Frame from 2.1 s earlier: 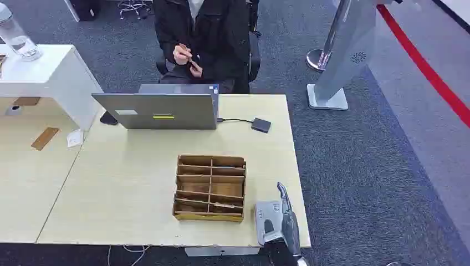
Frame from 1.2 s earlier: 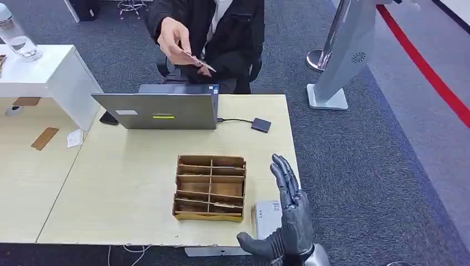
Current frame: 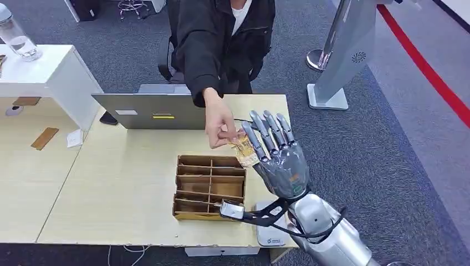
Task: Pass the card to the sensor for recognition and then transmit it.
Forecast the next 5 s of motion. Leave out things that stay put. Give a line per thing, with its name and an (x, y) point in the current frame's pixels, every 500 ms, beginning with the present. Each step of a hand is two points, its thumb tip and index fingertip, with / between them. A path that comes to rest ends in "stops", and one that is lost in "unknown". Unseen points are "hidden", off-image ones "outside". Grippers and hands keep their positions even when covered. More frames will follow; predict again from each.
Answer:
yellow patterned card: (245, 148) (248, 151) (248, 150) (247, 152) (237, 165) (241, 191) (243, 206) (258, 210) (271, 213) (275, 218) (278, 220)
gray robot hand: (251, 161)/(244, 123) (253, 162)/(242, 127) (251, 158)/(246, 149) (250, 159)/(245, 151) (245, 169)/(244, 161) (250, 193)/(248, 182) (254, 206)/(251, 194) (268, 208)/(267, 197) (279, 213)/(281, 202) (282, 217)/(286, 207) (284, 220)/(289, 211)
human hand on the left: (234, 137)/(230, 142) (236, 139)/(232, 143) (237, 140)/(231, 148) (209, 57)/(206, 75) (125, 93)/(101, 92) (126, 95)/(104, 94) (128, 96)/(107, 95) (122, 94)/(106, 94) (115, 93)/(105, 94) (116, 93)/(105, 95) (119, 94)/(107, 95)
human hand on the right: outside outside outside (214, 73)/(214, 78) (202, 69)/(202, 74) (200, 69)/(200, 74) (196, 68)/(197, 74) (188, 66)/(189, 72) (183, 65)/(184, 71) stops

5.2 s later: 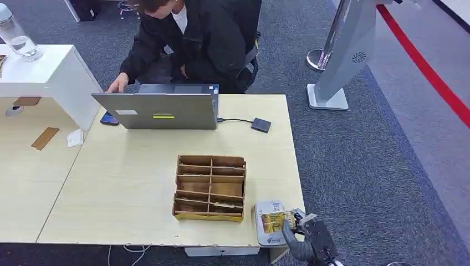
yellow patterned card: (279, 221) (281, 223) (279, 221) (278, 218) (276, 217) (277, 216) (278, 215) (278, 214) (278, 214) (277, 211) (275, 199)
gray robot hand: (285, 221)/(290, 212) (286, 223)/(292, 214) (284, 221)/(289, 211) (281, 218)/(285, 209) (279, 217)/(282, 206) (278, 216)/(281, 206) (277, 215)/(280, 205) (277, 214)/(280, 205) (276, 214)/(280, 204) (276, 211)/(280, 201) (278, 201)/(280, 190)
human hand on the left: (120, 94)/(107, 96) (123, 94)/(107, 96) (122, 94)/(107, 95) (120, 94)/(107, 95) (118, 93)/(107, 95) (117, 90)/(107, 94) (117, 88)/(107, 93) (120, 84)/(111, 90) (141, 74)/(131, 78) (158, 66)/(148, 69) (163, 68)/(152, 68)

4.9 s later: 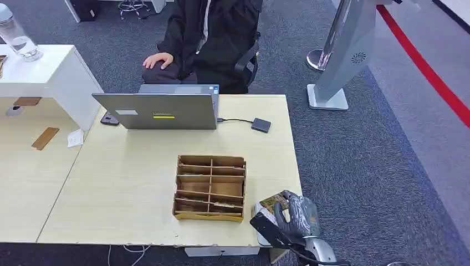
yellow patterned card: (275, 203) (271, 190) (265, 186) (258, 169) (253, 150) (249, 136) (236, 118) (200, 56) (195, 62) (189, 73) (192, 70)
dark smartphone: (112, 115) (112, 115) (112, 115) (112, 115) (112, 115) (112, 115) (112, 115) (112, 115) (112, 115) (112, 115) (122, 81)
gray robot hand: (278, 204)/(280, 193) (275, 192)/(277, 183) (270, 188)/(270, 179) (263, 171)/(262, 163) (257, 152)/(258, 144) (251, 141)/(257, 127) (240, 152)/(254, 113) (237, 157)/(250, 113) (227, 161)/(239, 116) (218, 170)/(225, 123) (218, 178)/(212, 136)
human hand on the left: (162, 68)/(151, 68) (172, 71)/(161, 69) (178, 69)/(168, 69) (174, 70)/(165, 70) (171, 72)/(162, 72) (173, 74)/(165, 75) (176, 74)/(168, 77) (173, 72)/(164, 75) (141, 75)/(129, 78) (128, 96)/(108, 95) (135, 75)/(116, 80)
human hand on the right: outside outside (236, 3)/(224, 1) (242, 53)/(226, 62) (248, 103)/(231, 118) (251, 128)/(237, 137) (231, 114)/(226, 118) (198, 54)/(195, 60) (191, 62)/(187, 69) (185, 68)/(185, 76) (190, 66)/(186, 73)

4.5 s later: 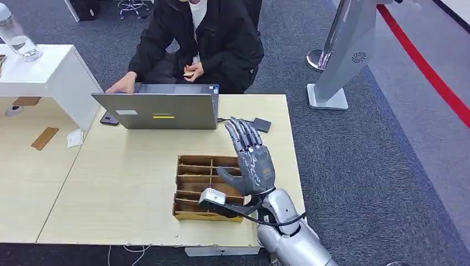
yellow patterned card: (189, 73) (192, 70) (198, 62) hidden hidden hidden hidden hidden hidden hidden hidden
pale printed card: hidden hidden hidden hidden hidden hidden hidden (228, 170) (226, 168) (221, 162) (216, 156)
dark smartphone: (112, 115) (122, 81) (170, 70) (200, 77) (207, 86) (211, 87) (210, 87) (206, 87) (201, 85) (206, 86) (210, 87)
gray robot hand: (218, 170)/(225, 123) (218, 178)/(212, 136) (220, 181)/(212, 140) (222, 179)/(214, 150) (224, 178)/(217, 156) (226, 178)/(223, 158) (229, 177)/(227, 162) (229, 175)/(227, 165) (227, 173)/(225, 164) (222, 170)/(220, 161) (218, 167)/(215, 158)
human hand on the left: (128, 96)/(108, 95) (135, 75)/(116, 80) (179, 63)/(166, 73) (202, 67)/(194, 78) (202, 76)/(197, 84) (205, 77)/(200, 85) (207, 76)/(200, 85) (203, 76)/(197, 85) (197, 76)/(192, 84) (200, 76)/(195, 84) (203, 76)/(199, 84)
human hand on the right: (185, 68)/(185, 76) (190, 66)/(186, 73) (198, 60)/(192, 70) (207, 66)/(206, 77) (212, 75)/(216, 86) (215, 75)/(220, 87) (213, 75)/(219, 85) (209, 76)/(215, 84) (206, 75)/(210, 84) (209, 76)/(214, 86) (212, 77)/(219, 87)

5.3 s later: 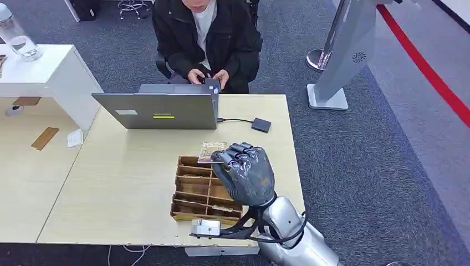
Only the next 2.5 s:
pale printed card: (213, 152) (211, 141) (209, 127) (205, 109) (182, 61) (165, 52)
dark smartphone: (212, 87) (205, 89) (210, 91) (221, 91) (234, 90) (234, 92)
gray robot hand: (215, 165)/(212, 156) (214, 152)/(211, 144) (212, 136)/(209, 127) (209, 129)/(207, 114) (205, 138)/(202, 98) (199, 157)/(211, 102)
human hand on the left: (204, 76)/(201, 84) (184, 48)/(184, 57) (202, 87)/(201, 99) (206, 100)/(200, 108) (180, 55)/(181, 63) (165, 49)/(168, 55)
human hand on the right: (214, 77)/(221, 88) (206, 81)/(211, 87) (213, 82)/(218, 91) (224, 81)/(230, 92) (236, 78)/(243, 92) (237, 80)/(245, 95)

